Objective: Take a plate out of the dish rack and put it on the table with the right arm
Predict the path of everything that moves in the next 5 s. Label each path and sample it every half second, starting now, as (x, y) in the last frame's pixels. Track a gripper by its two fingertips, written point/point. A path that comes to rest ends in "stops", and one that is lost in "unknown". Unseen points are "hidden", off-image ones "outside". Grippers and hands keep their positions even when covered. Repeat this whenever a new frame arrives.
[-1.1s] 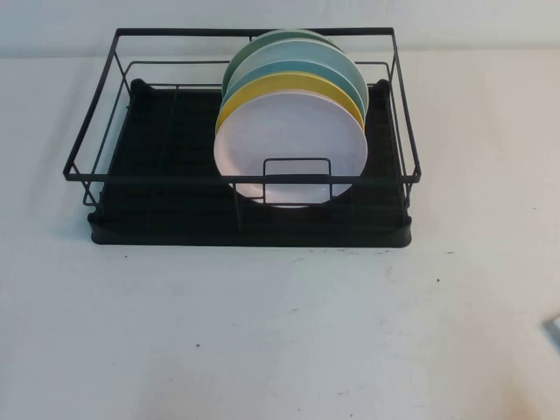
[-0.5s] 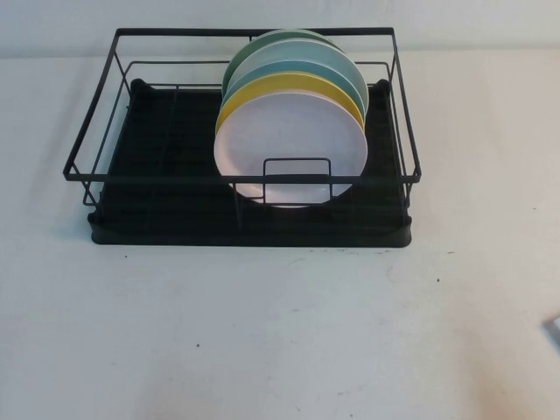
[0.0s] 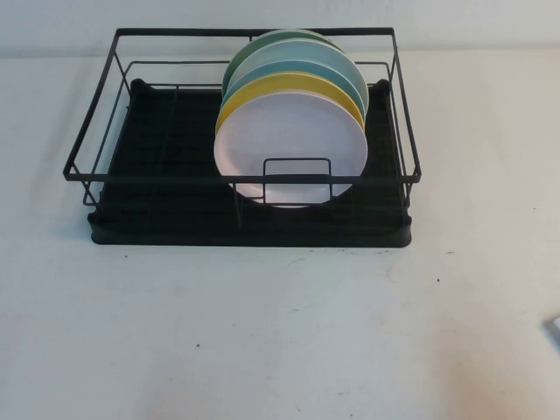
pink plate: (291, 149) (291, 149) (291, 149) (291, 149) (291, 149) (288, 128) (285, 94) (306, 92) (320, 241) (318, 296) (314, 311)
robot's right gripper: outside (521, 169)/(521, 169) (352, 114)/(357, 111) (320, 113)/(335, 96) (315, 116)/(328, 99) (322, 109)/(329, 101) (336, 66)/(340, 60) (389, 12)/(393, 10) (399, 252)/(402, 253) (381, 299)/(384, 301) (379, 306)/(391, 310)

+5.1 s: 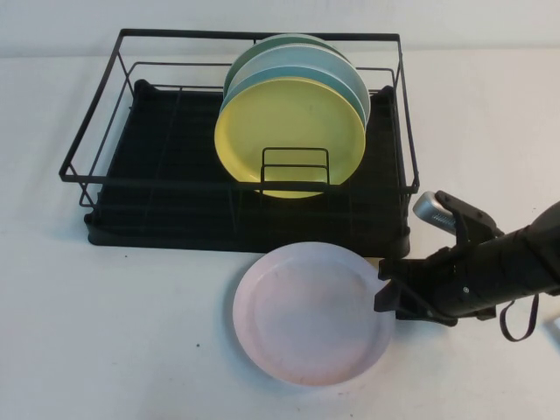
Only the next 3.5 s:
robot's right gripper: (378, 303)/(394, 309) (394, 248)/(397, 248) (493, 279)/(493, 279) outside outside outside outside outside

